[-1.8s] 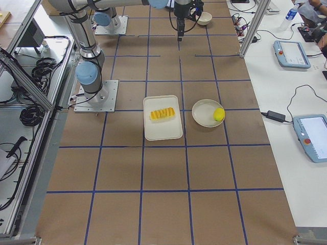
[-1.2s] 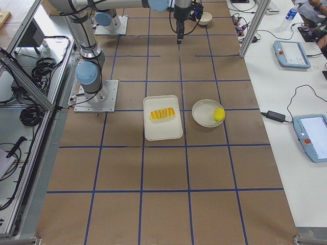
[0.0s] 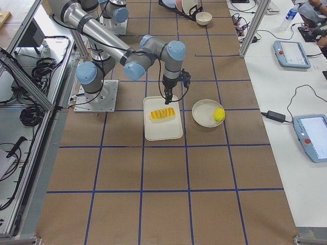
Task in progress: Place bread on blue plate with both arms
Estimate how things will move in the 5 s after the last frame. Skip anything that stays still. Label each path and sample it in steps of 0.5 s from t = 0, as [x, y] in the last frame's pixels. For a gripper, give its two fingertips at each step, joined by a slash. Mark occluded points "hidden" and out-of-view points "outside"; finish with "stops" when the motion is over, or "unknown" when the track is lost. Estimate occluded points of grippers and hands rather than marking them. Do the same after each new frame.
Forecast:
yellow ridged bread: [162, 113] [162, 113] [162, 113] [162, 113] [162, 113] [162, 113] [162, 112] [160, 104] [157, 90] [156, 76] [159, 63]
robot's left gripper: outside outside outside outside outside outside outside outside outside outside [198, 16]/[197, 16]
robot's right gripper: [166, 92]/[167, 103] [158, 100]/[158, 110] [158, 103]/[159, 113] [161, 107]/[162, 116] [161, 109]/[163, 118] [161, 112]/[162, 119] [162, 115]/[162, 117] [161, 107]/[162, 109] [156, 90]/[156, 92] [155, 76]/[155, 78] [159, 62]/[159, 63]

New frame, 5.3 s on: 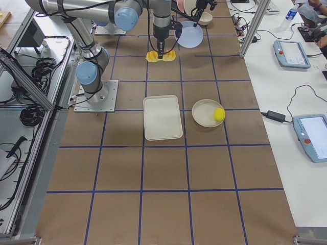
yellow ridged bread: [161, 56] [167, 54] [173, 53] [176, 54] [180, 54] stops
blue plate: [189, 35] [184, 43] [181, 49] [181, 52] [180, 55] stops
robot's left gripper: [195, 26]/[195, 26] [189, 35]/[189, 36] [185, 44]/[185, 44] [187, 40]/[186, 42] [189, 19]/[187, 24] outside/[184, 2] outside outside outside stops
robot's right gripper: [161, 58]/[161, 59] [167, 54]/[167, 56] [175, 56]/[175, 57] [178, 58]/[178, 60] [181, 56]/[181, 57] [183, 54]/[183, 55] [183, 52]/[183, 53] [182, 54]/[182, 55] [180, 54]/[181, 56] [181, 49]/[181, 57] [183, 44]/[183, 53]

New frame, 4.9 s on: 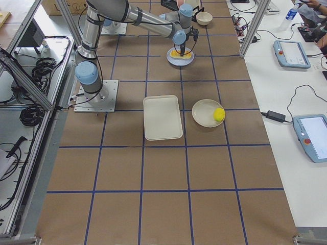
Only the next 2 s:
robot's right gripper: [182, 46]/[182, 54] [191, 41]/[191, 50] [196, 40]/[195, 50] [181, 37]/[180, 48] [169, 33]/[168, 44]

